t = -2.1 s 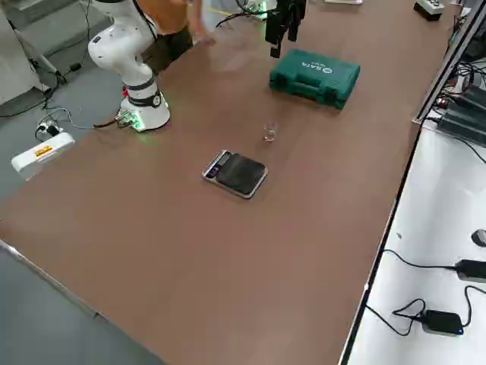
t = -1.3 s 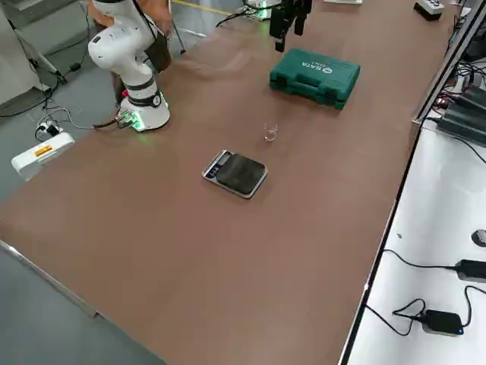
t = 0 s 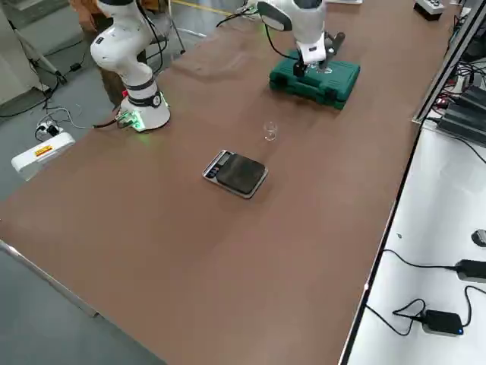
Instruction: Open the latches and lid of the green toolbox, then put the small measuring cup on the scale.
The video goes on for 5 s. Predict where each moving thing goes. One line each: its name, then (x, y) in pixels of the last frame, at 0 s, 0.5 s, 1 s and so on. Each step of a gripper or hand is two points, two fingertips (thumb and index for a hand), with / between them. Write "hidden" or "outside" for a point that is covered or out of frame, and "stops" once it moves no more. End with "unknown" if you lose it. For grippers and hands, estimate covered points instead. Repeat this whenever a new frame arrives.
human hand on the left: (93, 27)/(90, 32) (99, 26)/(96, 31) (104, 24)/(101, 29) (104, 22)/(102, 27) (84, 17)/(82, 23) (70, 20)/(68, 25) (67, 33)/(63, 39) (67, 43)/(63, 49) (75, 46)/(72, 51) (93, 37)/(90, 43) outside
robot's left gripper: outside outside outside (353, 9)/(353, 9) (349, 17)/(349, 17) (345, 18)/(345, 18) stops
robot's right gripper: (302, 74)/(315, 52) (305, 87)/(314, 64) (302, 97)/(309, 77) (306, 91)/(312, 72) (306, 90)/(313, 71) (305, 91)/(312, 72) (306, 89)/(312, 74) (307, 88)/(311, 78) (310, 85)/(311, 81) (315, 76)/(317, 72) (320, 64)/(323, 58)

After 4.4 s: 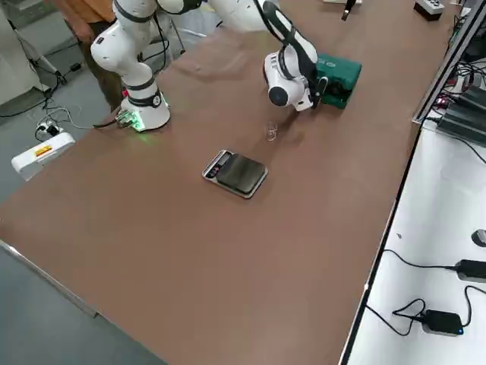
green toolbox: (317, 77) (317, 75) (317, 74) (319, 71) (321, 66) (322, 62) (324, 59) (325, 56) stops
human hand on the left: (93, 37)/(90, 43) outside outside outside outside (79, 18)/(77, 24) (77, 21)/(76, 27) (75, 24)/(73, 30) (74, 26)/(72, 32) (79, 25)/(78, 31) (99, 21)/(96, 27)
robot's right gripper: (313, 79)/(315, 74) (319, 67)/(322, 61) (318, 56)/(322, 48) (319, 46)/(325, 34) (321, 35)/(328, 22) (324, 25)/(332, 12) (326, 13)/outside (326, 8)/outside (329, 9)/outside (336, 19)/outside (333, 60)/(343, 36)

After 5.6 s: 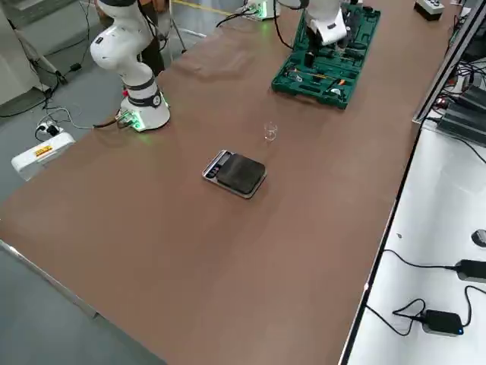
green toolbox: (326, 56) (326, 56) (325, 56) (325, 57) (324, 58) (323, 61) (322, 65) (321, 70) stops
robot's left gripper: (349, 14)/(349, 14) (348, 15)/(348, 15) (349, 17)/(349, 17) (349, 20)/(349, 20) (347, 22)/(347, 22) (347, 25)/(347, 25) (346, 31)/(346, 31) (345, 38)/(345, 38) (350, 29)/(350, 29) outside outside
robot's right gripper: (310, 65)/(319, 42) (291, 60)/(302, 42) (280, 38)/(296, 21) (280, 41)/(295, 26) (281, 53)/(296, 39) (286, 84)/(298, 71) (275, 112)/(287, 99) (274, 121)/(287, 109) (273, 124)/(285, 112) (272, 125)/(282, 115) (273, 126)/(280, 118)

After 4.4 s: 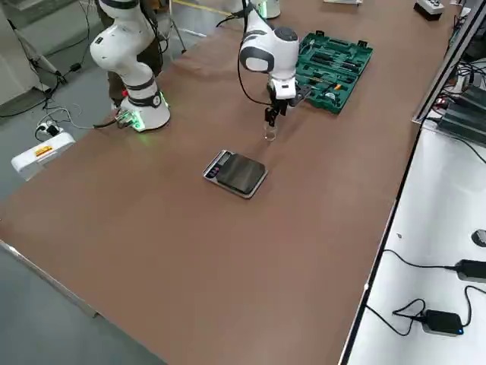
small clear measuring cup: (270, 132) (270, 132) (270, 132) (271, 131) (272, 131) (272, 130) (269, 132) (264, 134) (257, 142) (250, 153) (242, 163)
robot's left gripper: (359, 0)/outside outside outside outside outside outside outside outside stops
robot's right gripper: (272, 125)/(282, 114) (272, 126)/(281, 118) (274, 127)/(279, 121) (274, 127)/(277, 124) (275, 126)/(276, 125) (275, 125)/(276, 124) (275, 123)/(275, 122) (272, 123)/(272, 122) (254, 139)/(255, 138) (245, 153)/(245, 152) (245, 156)/(245, 155)

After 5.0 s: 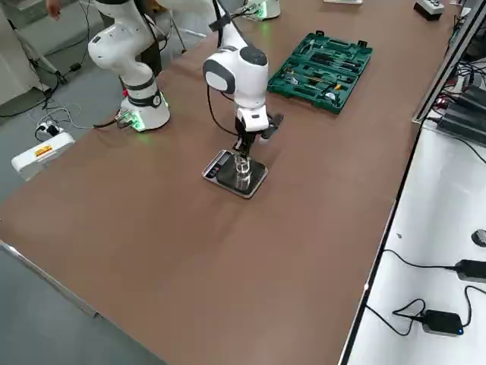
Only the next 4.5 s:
human hand on the left: (60, 12)/(57, 19) (63, 11)/(60, 18) (67, 11)/(64, 18) outside outside outside outside outside outside (76, 43)/(74, 51)
robot's right gripper: (245, 156)/(245, 155) (244, 158)/(245, 157) (243, 159)/(244, 158) (242, 161)/(246, 156) (237, 159)/(243, 152) (246, 150)/(252, 142) (267, 122)/(278, 107) (279, 78)/(293, 61) (276, 67)/(291, 50) (276, 68)/(291, 51)

